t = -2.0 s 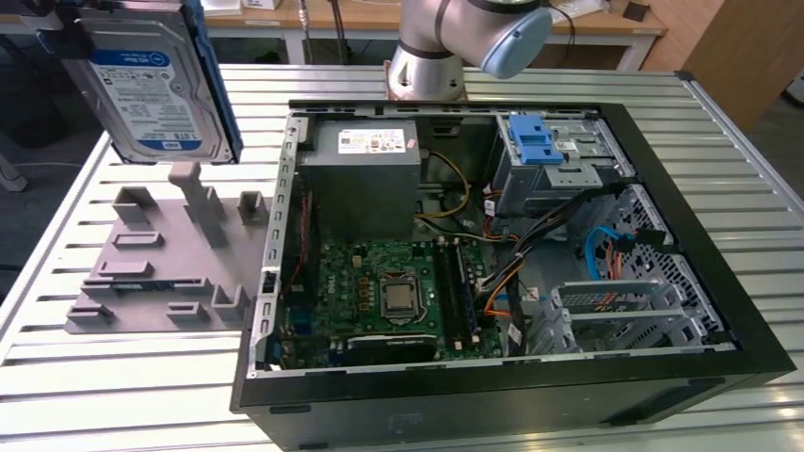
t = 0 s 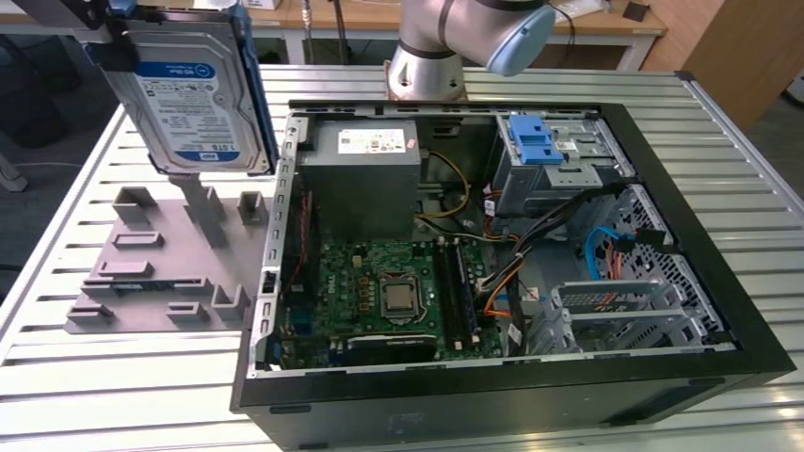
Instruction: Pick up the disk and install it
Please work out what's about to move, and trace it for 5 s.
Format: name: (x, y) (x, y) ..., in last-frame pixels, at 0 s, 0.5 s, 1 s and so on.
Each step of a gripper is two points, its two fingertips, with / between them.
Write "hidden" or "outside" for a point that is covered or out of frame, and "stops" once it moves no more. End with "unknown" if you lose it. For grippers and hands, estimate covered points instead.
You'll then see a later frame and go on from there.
hard drive in blue caddy: (192, 95) (202, 97) (213, 99) (225, 101) (236, 102) (248, 105) (259, 106) (271, 107) (282, 109) (293, 110) (305, 111)
gripper: (143, 52)/(130, 73) (154, 54)/(142, 75) (166, 56)/(154, 77) (178, 58)/(168, 78) (190, 60)/(180, 81) (202, 61)/(193, 83) (215, 63)/(206, 84) (227, 65)/(219, 86) (239, 66)/(232, 87) (250, 67)/(244, 88) (261, 68)/(255, 89)

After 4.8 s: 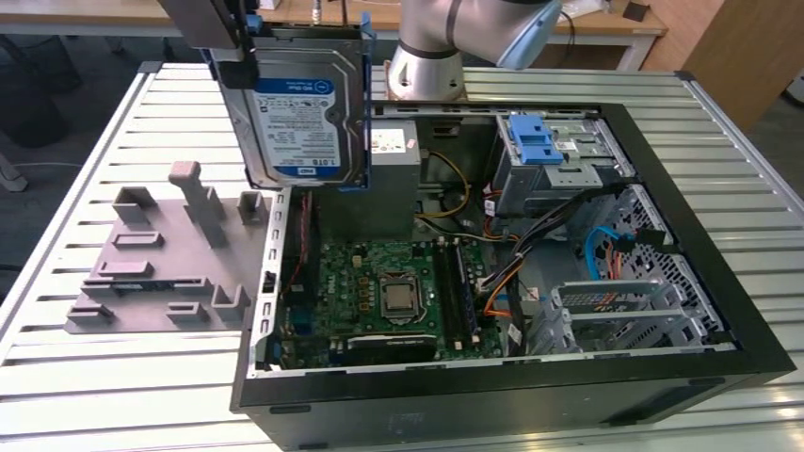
hard drive in blue caddy: (300, 110) (311, 111) (319, 112) (325, 113) (331, 114) (337, 114) (343, 115) (349, 115) (356, 116) (364, 116) (372, 116)
gripper: (257, 67)/(250, 89) (267, 68)/(261, 89) (277, 69)/(271, 90) (283, 69)/(278, 90) (290, 69)/(285, 91) (296, 70)/(292, 91) (302, 71)/(298, 92) (307, 71)/(303, 92) (311, 71)/(308, 93) (316, 72)/(312, 93) (321, 72)/(318, 93)

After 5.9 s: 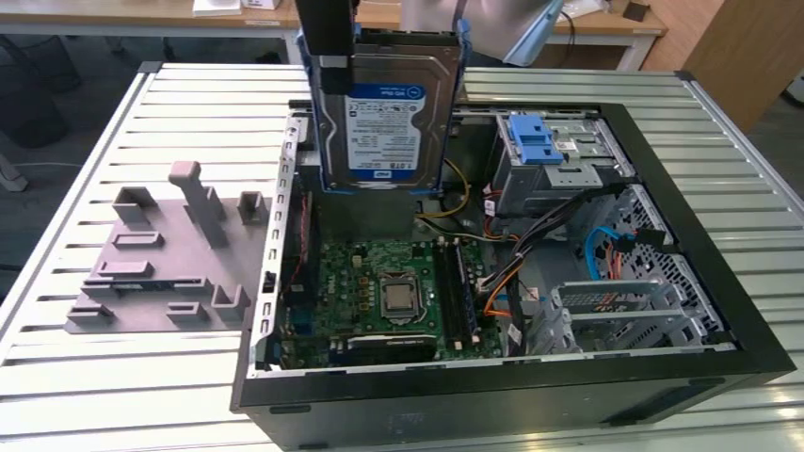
hard drive in blue caddy: (386, 117) (397, 118) (407, 120) (418, 122) (423, 123) (429, 124) (434, 125) (439, 127) (443, 129) (445, 132) (448, 140)
gripper: (347, 72)/(345, 93) (361, 74)/(361, 95) (369, 76)/(369, 98) (376, 78)/(376, 100) (382, 79)/(382, 101) (387, 80)/(388, 102) (393, 81)/(394, 103) (398, 82)/(399, 103) (401, 83)/(403, 105) (404, 86)/(405, 108) (406, 95)/(407, 118)

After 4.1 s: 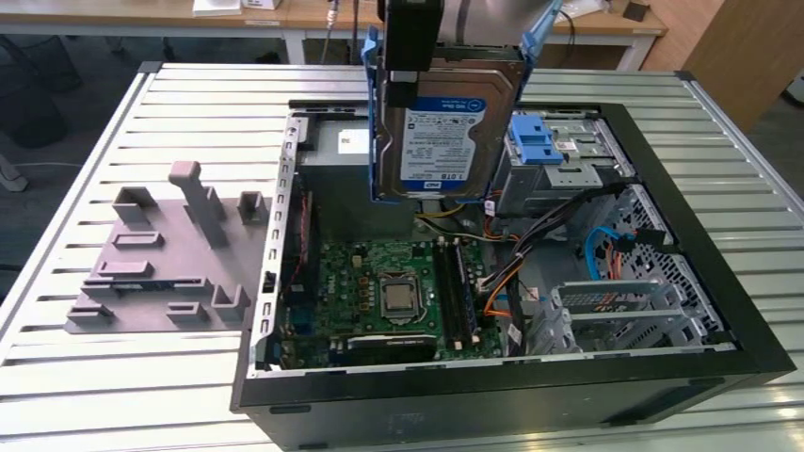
hard drive in blue caddy: (443, 129) (445, 133) (450, 143) (456, 157) (467, 170) (483, 182) (498, 189) (518, 198) (532, 208) (542, 217) (553, 223)
gripper: (402, 83)/(403, 105) (404, 87)/(406, 109) (406, 98)/(408, 121) (412, 112)/(414, 137) (422, 124)/(424, 150) (436, 134)/(440, 161) (456, 141)/(461, 169) (476, 147)/(482, 176) (488, 158)/(495, 187) (496, 168)/(504, 199) (508, 173)/(517, 204)

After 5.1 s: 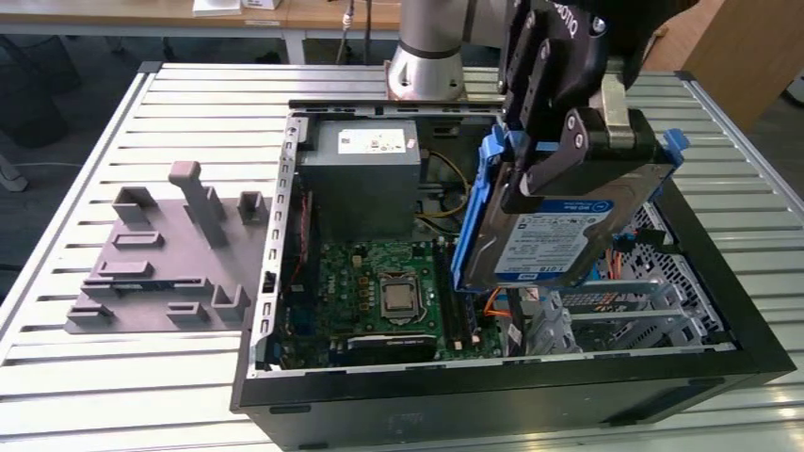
hard drive in blue caddy: (555, 225) (565, 227) (575, 230) (585, 233) (593, 236) (601, 238) (609, 241) (617, 243) (625, 245) (634, 246) (643, 247)
gripper: (510, 173)/(519, 205) (517, 177)/(526, 209) (525, 181)/(535, 214) (540, 183)/(550, 216) (557, 184)/(568, 216) (562, 185)/(574, 217) (564, 190)/(576, 223) (573, 194)/(586, 226) (587, 196)/(601, 228) (599, 197)/(612, 230) (611, 198)/(625, 229)

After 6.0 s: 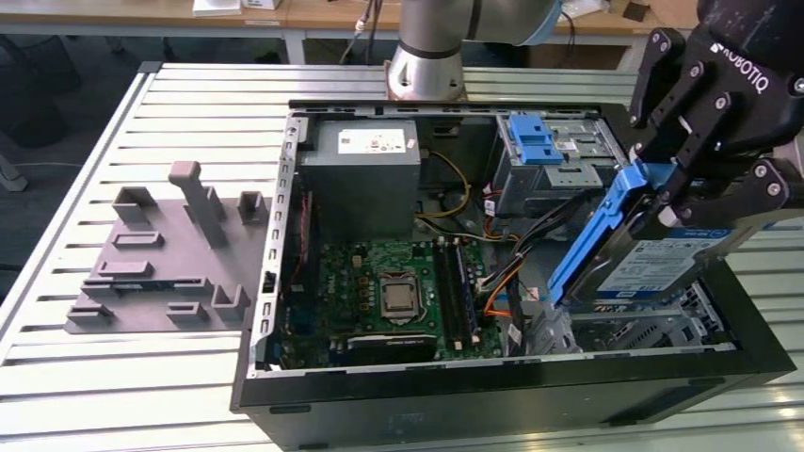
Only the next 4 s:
gripper: (630, 198)/(645, 230) (638, 199)/(653, 230) (643, 201)/(659, 232) (644, 202)/(659, 233) (643, 203)/(659, 234) (643, 204)/(659, 235) (644, 206)/(660, 236) (641, 210)/(657, 240) (638, 214)/(654, 244)

